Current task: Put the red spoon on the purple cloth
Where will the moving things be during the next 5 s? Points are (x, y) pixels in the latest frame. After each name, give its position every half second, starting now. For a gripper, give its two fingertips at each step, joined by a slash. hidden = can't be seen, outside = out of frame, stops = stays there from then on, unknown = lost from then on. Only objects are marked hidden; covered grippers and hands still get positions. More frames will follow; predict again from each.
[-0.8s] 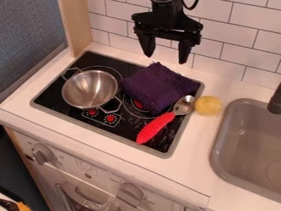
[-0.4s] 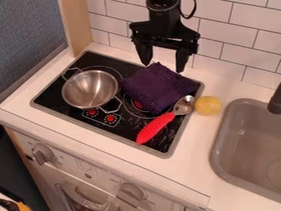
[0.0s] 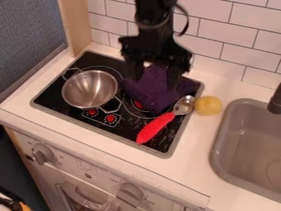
red-handled spoon: (165, 119) (165, 119) (164, 118) (169, 123) (168, 122) (170, 120) (173, 92) (163, 70) (148, 67) (144, 78) (146, 85)
yellow potato: (208, 106) (208, 106) (208, 106) (215, 104) stops
steel pan: (90, 89) (90, 89) (90, 89) (90, 89) (90, 89) (90, 89) (90, 89) (90, 89) (90, 89) (88, 89) (83, 89)
black gripper: (137, 81)/(171, 90) (131, 120)/(164, 136) (134, 128)/(165, 148) (143, 129)/(163, 148) (147, 127)/(161, 143) (150, 125)/(164, 142) (149, 102)/(166, 114) (139, 83)/(158, 91) (127, 82)/(144, 88) (122, 91)/(143, 97) (120, 99)/(148, 104)

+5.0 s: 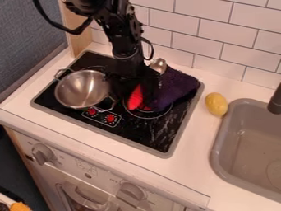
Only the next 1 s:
black gripper: (120, 99)/(148, 104) (119, 88)/(149, 92) (119, 77)/(151, 80)

